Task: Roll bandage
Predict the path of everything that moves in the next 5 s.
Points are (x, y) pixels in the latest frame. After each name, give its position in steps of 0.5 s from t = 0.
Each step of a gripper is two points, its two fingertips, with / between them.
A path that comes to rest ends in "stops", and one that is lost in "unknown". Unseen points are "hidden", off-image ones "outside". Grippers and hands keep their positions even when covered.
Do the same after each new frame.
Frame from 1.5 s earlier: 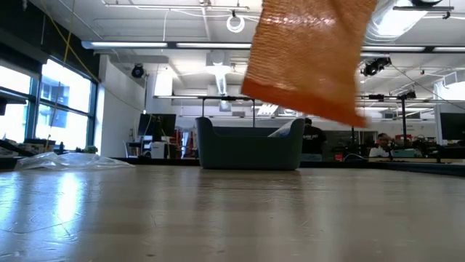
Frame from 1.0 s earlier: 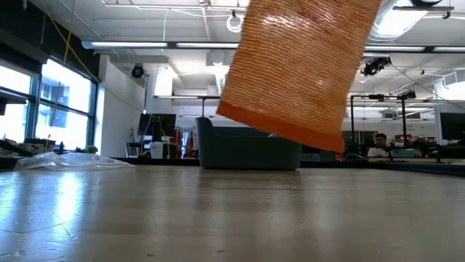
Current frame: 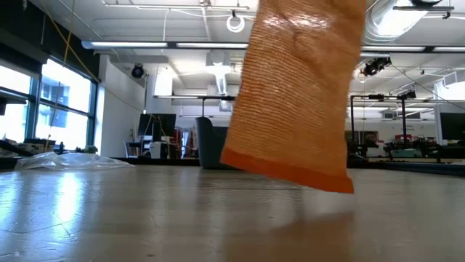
orange elastic bandage: (298, 84) (286, 102) (275, 120) (262, 130) (287, 142) (336, 130) (339, 89) (310, 59) (280, 42) (251, 25) (234, 36)
robot's left gripper: outside outside (285, 2)/(286, 1) (258, 76)/(259, 75) (253, 76)/(254, 76) (245, 88)/(246, 88) (231, 100)/(231, 100) (221, 109)/(221, 109) (192, 35)/(191, 34) outside outside
robot's right gripper: outside outside/(462, 26) outside (320, 146)/(300, 140) (316, 229)/(313, 228) outside outside outside outside (268, 11)/(268, 11) (213, 117)/(211, 118)

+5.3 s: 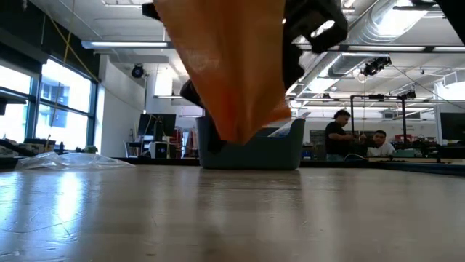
orange elastic bandage: (229, 55) (256, 7) hidden (262, 47) (315, 42) (323, 44) (323, 36) (331, 46) (361, 51) (353, 32) (344, 26)
robot's right gripper: (238, 133)/(216, 143) outside/(224, 13) (293, 7)/(270, 20) outside outside outside outside outside outside outside outside

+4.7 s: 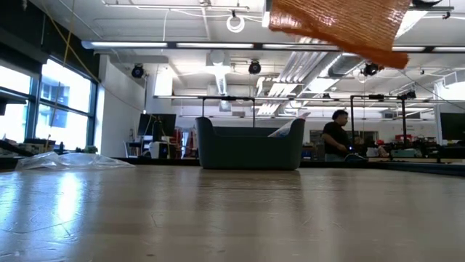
orange elastic bandage: (340, 22) (347, 29) (353, 37) (332, 44) (309, 71) (297, 112) (286, 152) (283, 159) (292, 157) (340, 147) (335, 76)
robot's left gripper: outside outside outside outside outside (296, 101)/(297, 100) (274, 128)/(275, 127) (273, 128)/(274, 127) (264, 122)/(265, 121) (239, 106)/(240, 106) (226, 93)/(227, 93)
robot's right gripper: outside outside outside outside outside outside/(464, 36) (344, 130)/(322, 125) (304, 186)/(289, 174) (327, 219)/(327, 219) outside outside

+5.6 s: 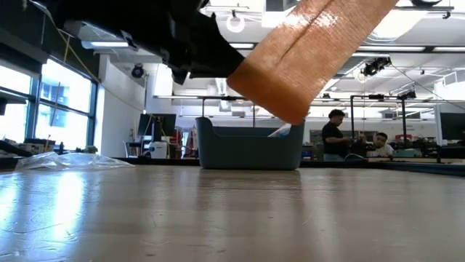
orange elastic bandage: (302, 58) (287, 71) (282, 47) (286, 40) hidden hidden (292, 16) (298, 14) (307, 10) (311, 7) (320, 4)
robot's left gripper: (252, 74)/(252, 74) (253, 61)/(253, 61) (243, 3)/(243, 2) outside outside outside outside outside outside outside outside
robot's right gripper: outside (314, 27)/(314, 27) (268, 107)/(268, 107) (226, 111)/(224, 113) (280, 4)/(264, 25) outside outside outside outside outside outside

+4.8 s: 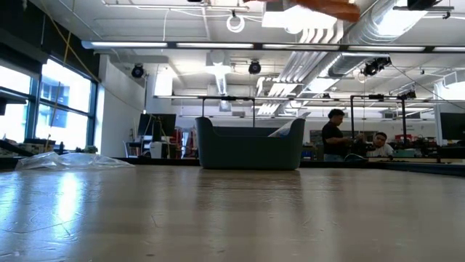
orange elastic bandage: (320, 4) hidden hidden hidden (371, 11) hidden (287, 140) (308, 146) (319, 153) (325, 159) (334, 160)
robot's left gripper: outside outside outside outside outside outside (274, 104)/(274, 103) (296, 73)/(297, 71) (301, 159)/(302, 158) (301, 159)/(302, 158) (300, 146)/(301, 145)
robot's right gripper: outside outside outside outside outside outside outside outside (364, 156)/(346, 152) (340, 194)/(330, 186) (347, 201)/(347, 201)

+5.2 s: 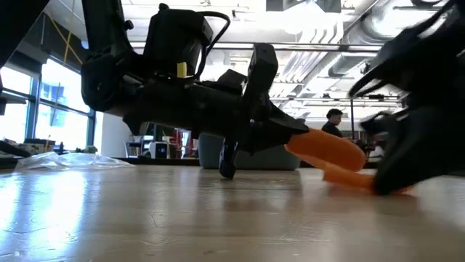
orange elastic bandage: (338, 160) (345, 138) (352, 116) hidden hidden hidden hidden hidden hidden (316, 38) (335, 39)
robot's left gripper: (298, 146)/(299, 145) (295, 151)/(296, 150) (319, 82)/(320, 81) outside outside outside outside outside outside (289, 20)/(289, 19) (300, 26)/(301, 24)
robot's right gripper: (379, 192)/(378, 192) (347, 64)/(347, 64) (384, 48)/(384, 48) (394, 82)/(386, 81) outside outside outside outside outside outside outside

